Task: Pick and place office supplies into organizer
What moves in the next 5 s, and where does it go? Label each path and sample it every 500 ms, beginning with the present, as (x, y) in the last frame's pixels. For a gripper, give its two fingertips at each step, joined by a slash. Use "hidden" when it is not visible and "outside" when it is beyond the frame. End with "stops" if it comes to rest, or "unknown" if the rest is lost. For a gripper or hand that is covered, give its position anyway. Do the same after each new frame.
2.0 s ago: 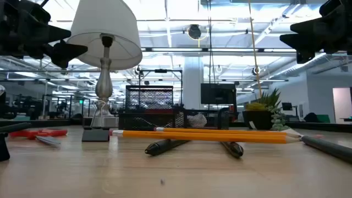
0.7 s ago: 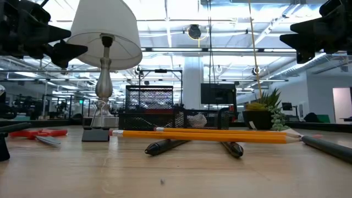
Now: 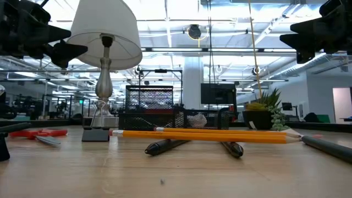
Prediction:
robot's left gripper: (87, 50)/(71, 35) (87, 50)/(71, 35) (87, 50)/(71, 35) (87, 50)/(71, 35) (87, 50)/(71, 35) (87, 50)/(71, 35) (87, 50)/(71, 35) (87, 50)/(71, 35) (87, 50)/(71, 35) (87, 39)/(71, 18) (88, 34)/(72, 11)
robot's right gripper: (291, 28)/(281, 37) (291, 28)/(281, 37) (291, 28)/(281, 37) (291, 28)/(281, 37) (291, 28)/(281, 37) (291, 28)/(281, 37) (291, 28)/(281, 37) (291, 28)/(281, 37) (291, 28)/(281, 37) (289, 22)/(280, 35) (279, 34)/(272, 46)

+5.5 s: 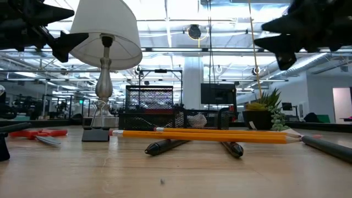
yellow pencil: (227, 133) (227, 133) (227, 133) (227, 133) (227, 133) (227, 133) (227, 132) (225, 132) (222, 131) (211, 119) (194, 102)
robot's left gripper: (89, 35)/(74, 14) (89, 36)/(74, 14) (90, 38)/(77, 17) (90, 38)/(77, 17) (89, 30)/(76, 7) (89, 30)/(76, 7) stops
robot's right gripper: (259, 29)/(253, 42) (226, 4)/(222, 23) (186, 31)/(189, 43) (162, 73)/(170, 76) (173, 95)/(180, 95) (161, 108)/(168, 108) (161, 129)/(168, 126) (170, 135)/(175, 131) (172, 133)/(173, 133) (161, 127)/(162, 127) (141, 91)/(142, 90)

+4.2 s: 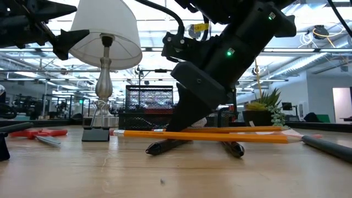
yellow pencil: (221, 130) (204, 113) (178, 86) (148, 55) (141, 49) (140, 62) (135, 82) (138, 89) (141, 95) (142, 99) (142, 99)
robot's right gripper: (171, 134)/(172, 133) (154, 120)/(155, 120) (131, 65)/(132, 65) (122, 31)/(124, 31) (121, 26)/(122, 27) (119, 38)/(120, 38) (115, 59)/(116, 59) (114, 66)/(116, 67) (115, 70)/(117, 70) (116, 74)/(121, 74) (112, 60)/(118, 59)

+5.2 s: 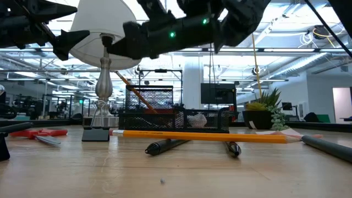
robot's right gripper: (109, 50)/(115, 50) (114, 42)/(120, 43) (123, 43)/(135, 48) (130, 54)/(144, 62) (120, 99)/(137, 97) (118, 136)/(135, 131) (125, 140)/(140, 135) (132, 146)/(146, 138) (132, 145)/(145, 138) (135, 143)/(141, 139) (137, 140)/(138, 140)

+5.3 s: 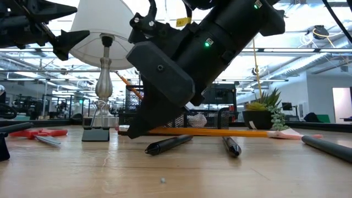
yellow pencil: (199, 131) (173, 90) (160, 49) (159, 39) (159, 40) (158, 41) (152, 49) (149, 59) (138, 66) (135, 78) (133, 91)
robot's right gripper: (134, 137)/(136, 136) (110, 84)/(112, 84) (115, 35)/(116, 36) (122, 22)/(123, 23) (114, 0)/(115, 1) (144, 14)/(145, 15) (134, 24)/(135, 25) (133, 34)/(134, 35) (132, 37)/(133, 38) (131, 42)/(133, 43) (131, 46)/(135, 48)

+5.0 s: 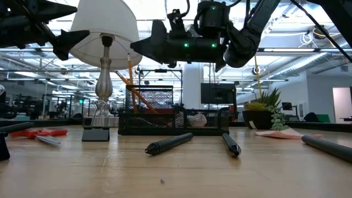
robot's right gripper: (131, 46)/(135, 48) (128, 42)/(133, 46) (117, 52)/(121, 54) (118, 63)/(122, 66) (109, 66)/(114, 70) (82, 100)/(90, 99) (79, 98)/(87, 95) (89, 100)/(97, 97) (96, 115)/(104, 112) (97, 113)/(101, 112) (98, 112)/(99, 112)

